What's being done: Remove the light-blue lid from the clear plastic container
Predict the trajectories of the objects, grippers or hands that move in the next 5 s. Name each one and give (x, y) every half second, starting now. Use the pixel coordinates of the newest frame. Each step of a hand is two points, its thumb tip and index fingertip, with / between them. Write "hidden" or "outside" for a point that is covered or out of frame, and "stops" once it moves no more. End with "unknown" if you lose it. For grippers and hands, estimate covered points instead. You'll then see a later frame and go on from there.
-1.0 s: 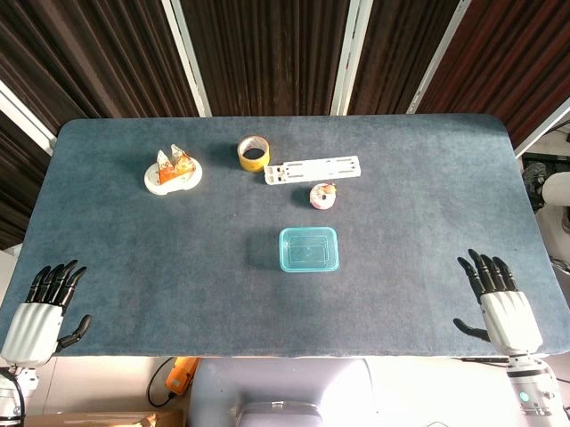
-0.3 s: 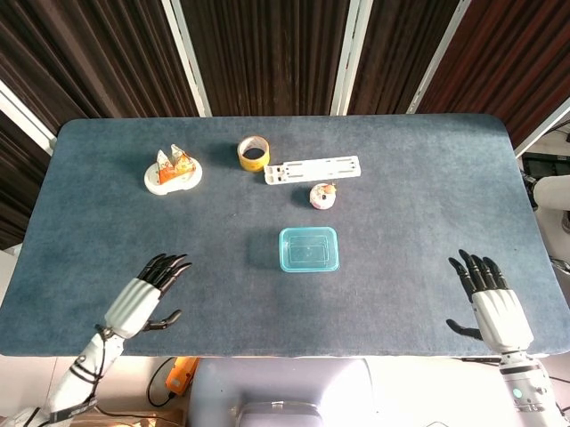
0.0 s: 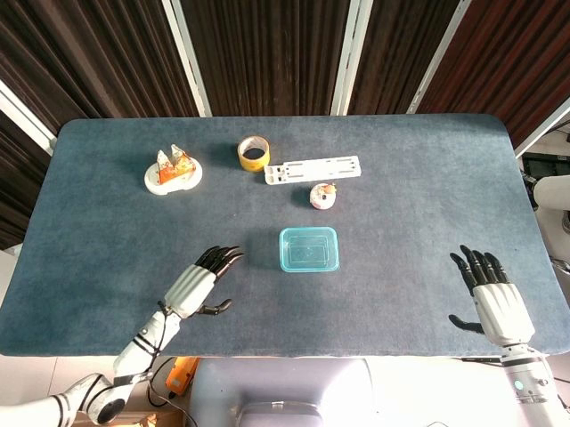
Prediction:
light-blue plastic lid: (309, 249) (309, 249) (309, 249) (309, 249) (311, 248) (313, 249) (319, 259) (323, 276) (318, 276) stops
clear plastic container: (308, 250) (308, 250) (308, 250) (308, 250) (310, 249) (313, 250) (319, 260) (323, 277) (318, 277) stops
left robot hand: (231, 301)/(244, 254) (267, 279)/(278, 234) (281, 276)/(290, 231) (292, 275)/(302, 230) (301, 273)/(311, 227) (303, 275)/(312, 231) (308, 285)/(318, 251) (311, 301)/(323, 267) (308, 300)/(318, 267) stops
right robot hand: (450, 316)/(451, 254) (458, 311)/(460, 249) (465, 312)/(468, 250) (476, 312)/(483, 249) (483, 312)/(492, 248) (484, 313)/(491, 248) (456, 310)/(455, 248) (379, 306)/(363, 259) (343, 304)/(336, 288) stops

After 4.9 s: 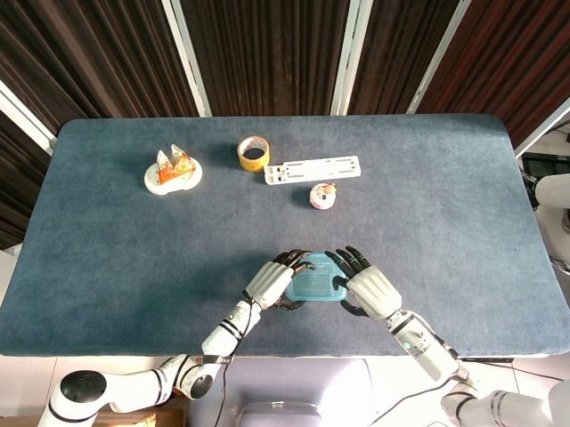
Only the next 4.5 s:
light-blue plastic lid: (316, 277) (316, 277) (315, 278) (314, 281) (316, 277) (328, 261) (356, 246) (371, 255) (372, 262) (372, 262)
clear plastic container: (316, 278) (316, 278) (314, 281) (312, 284) (311, 285) (307, 278) (300, 278) stops
left robot hand: (305, 302)/(315, 269) (305, 302)/(315, 270) (302, 306)/(315, 272) (300, 308)/(314, 273) (296, 307)/(312, 262) (282, 286)/(294, 240) (254, 267)/(260, 222) (232, 270)/(236, 224) (193, 276)/(198, 230) (126, 298)/(126, 251)
right robot hand: (341, 302)/(336, 288) (341, 299)/(337, 285) (338, 293)/(332, 278) (334, 298)/(332, 288) (333, 294)/(334, 286) (345, 284)/(346, 276) (369, 273)/(371, 264) (383, 282)/(378, 264) (395, 300)/(375, 247) (436, 306)/(427, 246)

